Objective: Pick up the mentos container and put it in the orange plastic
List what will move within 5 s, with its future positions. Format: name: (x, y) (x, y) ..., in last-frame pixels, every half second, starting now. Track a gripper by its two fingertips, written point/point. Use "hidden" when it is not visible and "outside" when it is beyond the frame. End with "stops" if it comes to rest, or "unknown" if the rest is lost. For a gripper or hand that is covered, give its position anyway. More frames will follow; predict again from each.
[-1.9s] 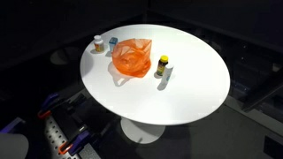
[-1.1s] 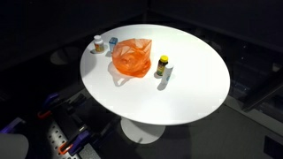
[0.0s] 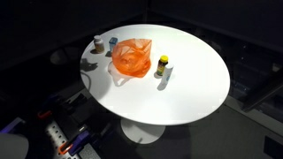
gripper: outside (117, 13)/(102, 10) (116, 17)/(101, 14) (116, 19)/(101, 16) (119, 28)/(105, 25) (121, 36)/(108, 33) (119, 40)/(106, 37) (118, 41)/(105, 38) stops

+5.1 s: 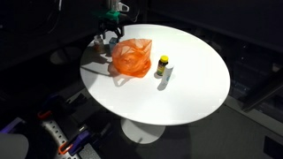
blue mentos container: (114, 45) (112, 45) (110, 45) (109, 44) (109, 38) (112, 33) (119, 36) (122, 43) (121, 49) (121, 54) (122, 55)
gripper: (118, 43)/(105, 40) (116, 44)/(104, 41) (113, 45)/(104, 43) (114, 42)/(108, 41) (113, 36)/(107, 35) (116, 30)/(110, 28) (127, 34)/(121, 32) (129, 42)/(123, 39) (124, 49)/(119, 46) (125, 54)/(119, 51) (126, 55)/(120, 52)

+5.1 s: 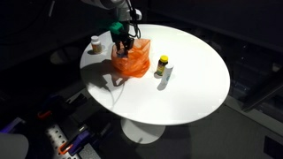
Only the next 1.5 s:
gripper: (126, 55)/(119, 51) (124, 52)/(112, 46) (119, 44)/(107, 39) (115, 39)/(102, 34)

